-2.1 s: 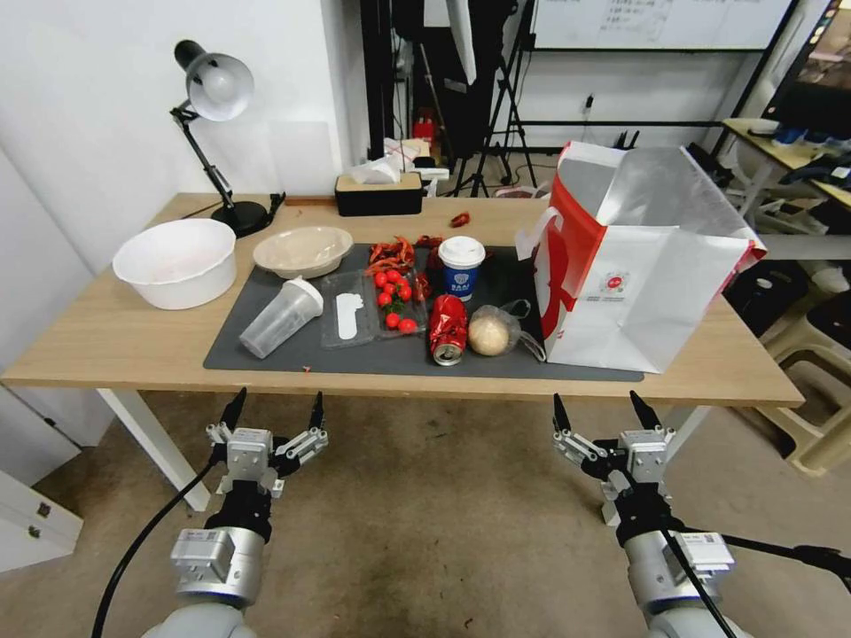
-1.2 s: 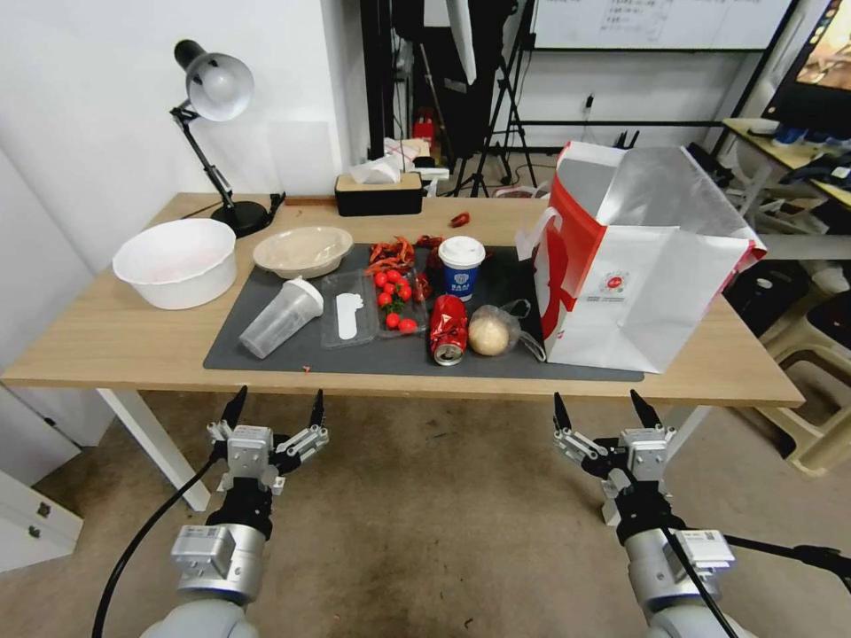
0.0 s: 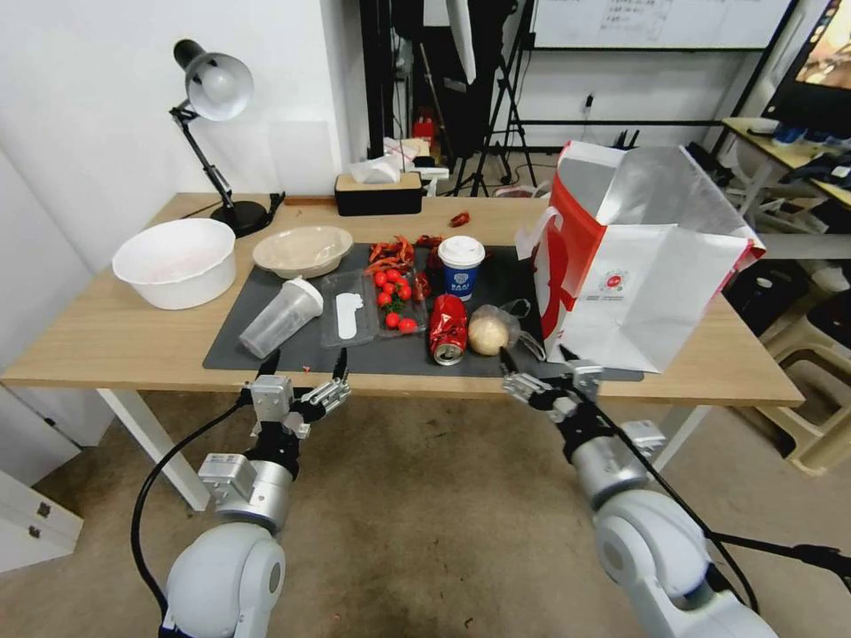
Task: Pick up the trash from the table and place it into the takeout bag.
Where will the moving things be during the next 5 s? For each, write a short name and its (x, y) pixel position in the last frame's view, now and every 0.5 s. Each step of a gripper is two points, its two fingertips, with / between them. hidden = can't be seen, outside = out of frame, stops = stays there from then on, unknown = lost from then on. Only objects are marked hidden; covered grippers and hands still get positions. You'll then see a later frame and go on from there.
bun in clear plastic bag: (493, 331) (493, 331) (493, 331) (493, 329) (493, 321) (500, 282) (628, 106) hidden hidden hidden hidden
robot's right gripper: (554, 347)/(498, 350) (532, 325)/(479, 325) (528, 325)/(477, 324) (507, 331)/(474, 331) (494, 334)/(487, 334) (499, 286)/(496, 286) (644, 100)/(641, 100) (677, 165)/(664, 162) (688, 183)/(640, 170) (658, 167)/(591, 162) (639, 258)/(562, 268)

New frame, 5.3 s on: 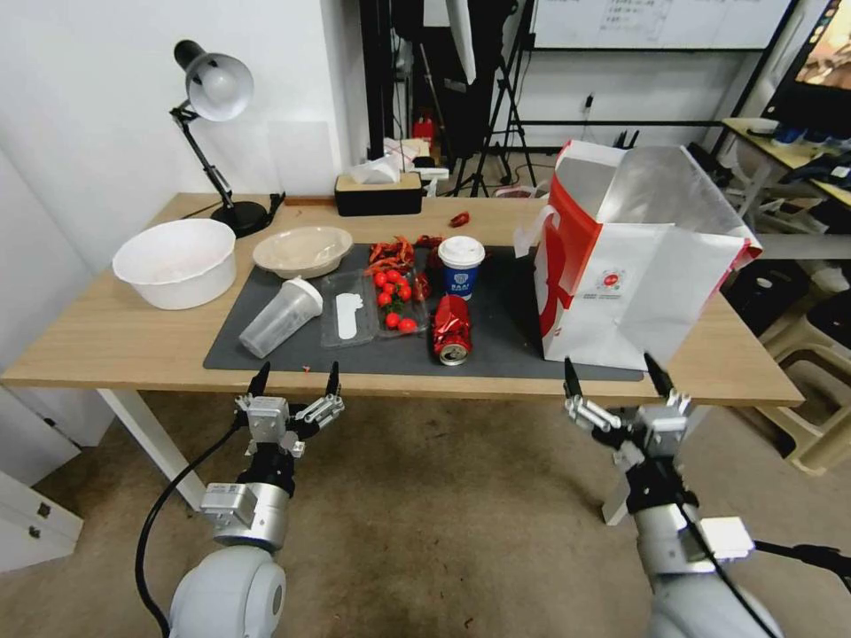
crushed red can: (451, 330) (451, 330) (450, 330) (449, 330) (453, 330) (452, 330) (458, 326) (481, 263) (608, 125) (645, 150) hidden
robot's right gripper: (647, 316)/(569, 323) (629, 390)/(559, 394) (585, 350)/(519, 351) (502, 336)/(445, 336) (481, 351)/(427, 347) (472, 348)/(434, 345) (472, 348)/(444, 346) (490, 290)/(462, 288) (624, 142)/(590, 132) (670, 176)/(629, 162) (686, 136)/(626, 106)

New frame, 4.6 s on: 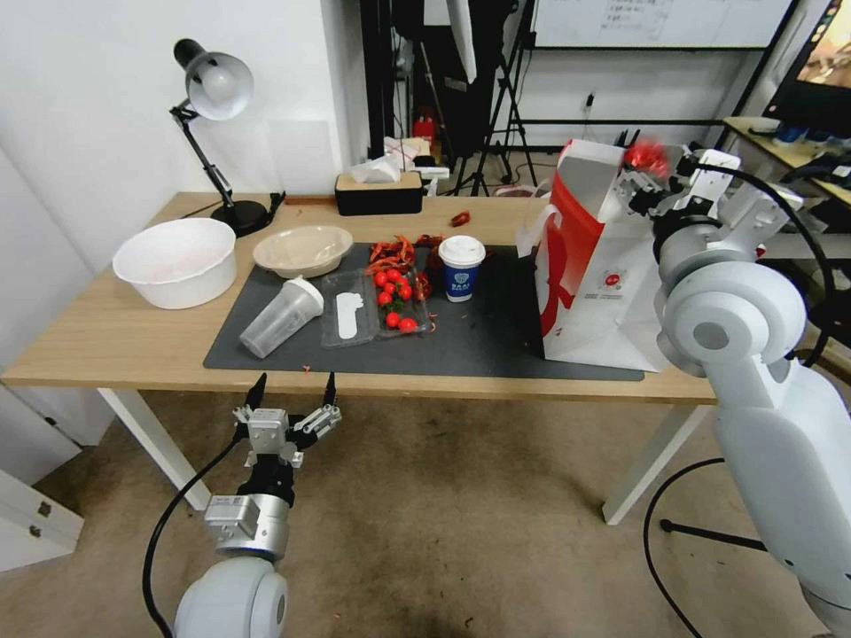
robot's right gripper: (674, 180)/(627, 163) (680, 137)/(620, 109) (610, 257)/(534, 270) (622, 340)/(547, 346) (605, 389)/(537, 393) (588, 379)/(522, 382) (538, 322)/(479, 324) (502, 299)/(447, 301) (497, 275)/(444, 277) (492, 269)/(440, 270) (484, 263)/(441, 264)

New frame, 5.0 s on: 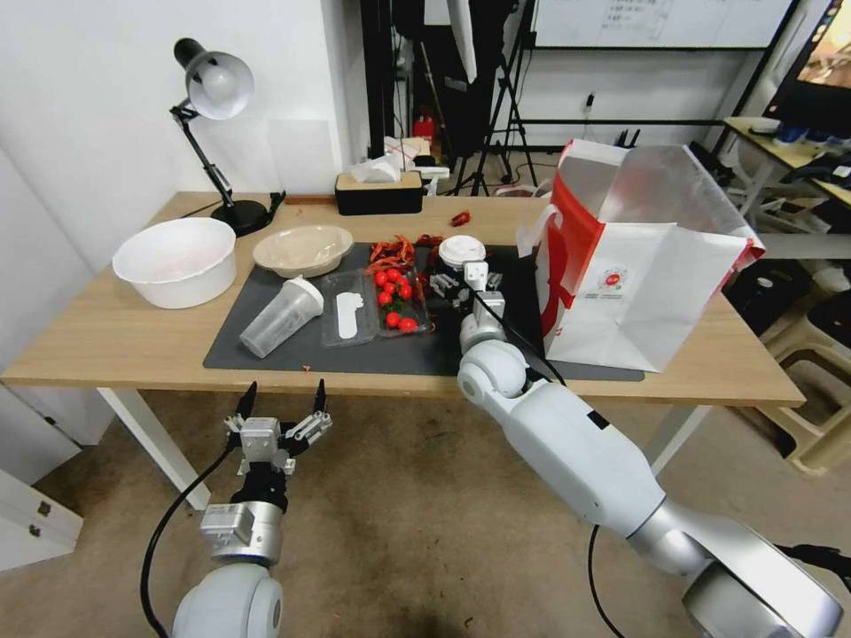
blue paper cup with white lid: (460, 267) (463, 238) (466, 209) (529, 196) (607, 186) (654, 181) hidden hidden hidden hidden hidden
robot's right gripper: (484, 263)/(441, 264) (466, 260)/(450, 260) (458, 203)/(457, 203) (587, 89)/(585, 89) (631, 91)/(630, 91) (663, 133)/(662, 133) (652, 197)/(631, 194) (669, 201)/(614, 190) (673, 106)/(597, 101) (671, 149)/(580, 161) (677, 245)/(586, 252)

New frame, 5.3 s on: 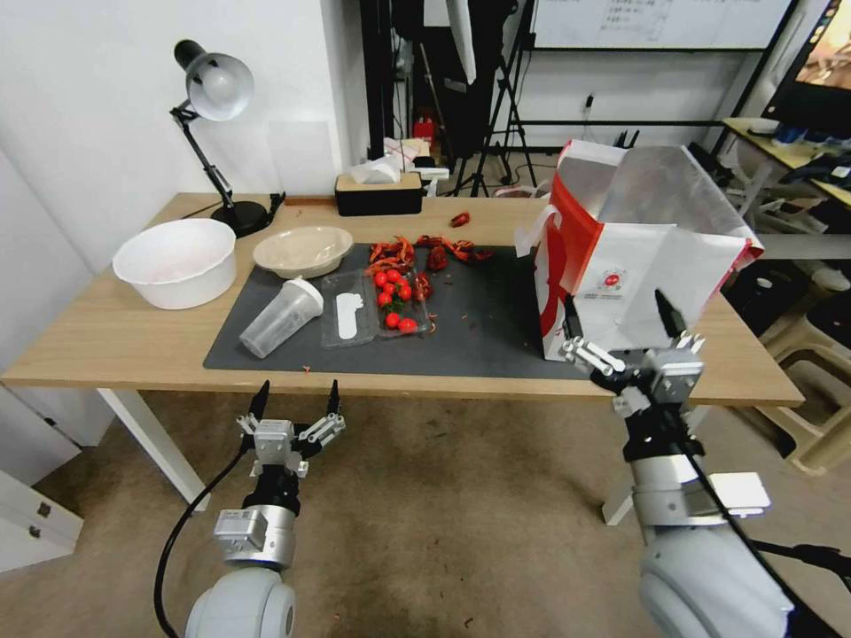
clear plastic cup: (282, 318) (282, 318) (282, 318) (282, 318) (282, 318) (282, 318) (282, 318) (282, 318) (312, 273) (356, 223) (460, 162)
robot's left gripper: (272, 383)/(336, 383) (272, 385)/(336, 384) (272, 385)/(336, 384) (271, 380)/(336, 380) (256, 340)/(319, 352) (251, 320)/(303, 343) (249, 328)/(294, 350) (251, 332)/(281, 346) (257, 320)/(282, 333) (312, 244)/(334, 265) (420, 179)/(437, 204)
robot's right gripper: (649, 301)/(565, 306) (624, 354)/(553, 357) (617, 371)/(549, 373) (615, 381)/(548, 382) (614, 374)/(546, 376) (613, 371)/(545, 373) (613, 368)/(545, 370) (613, 368)/(545, 370) (613, 368)/(545, 370) (614, 365)/(546, 367) (617, 359)/(549, 361)

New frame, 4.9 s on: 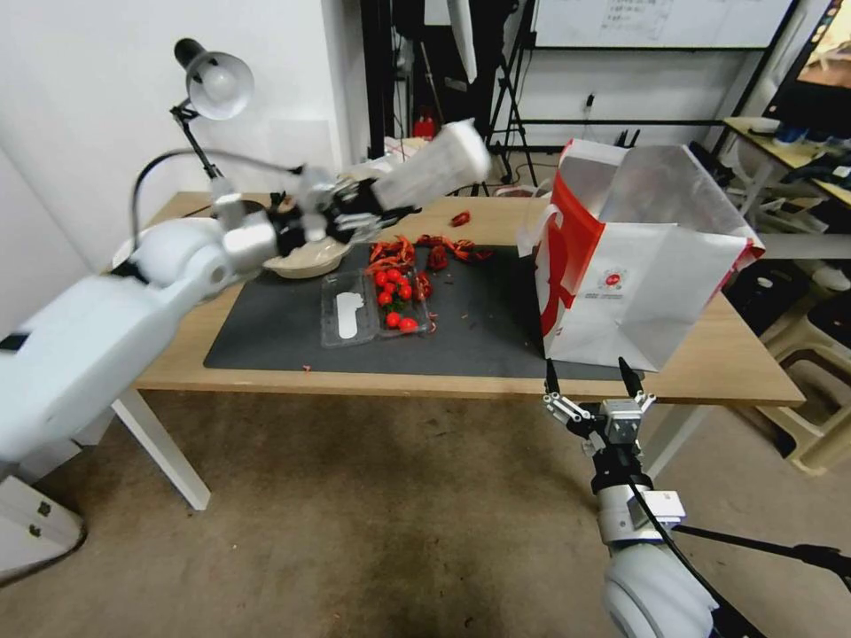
clear plastic cup: (433, 167) (568, 138) (646, 145) hidden hidden hidden hidden hidden hidden hidden hidden
robot's left gripper: (396, 184)/(413, 209) (512, 142)/(528, 169) (603, 156)/(618, 184) (603, 154)/(624, 193) (550, 107)/(589, 147) (437, 130)/(482, 155) (332, 183)/(383, 194) (277, 223)/(333, 231) (249, 292)/(308, 296) (238, 324)/(301, 324) (238, 354)/(300, 354)

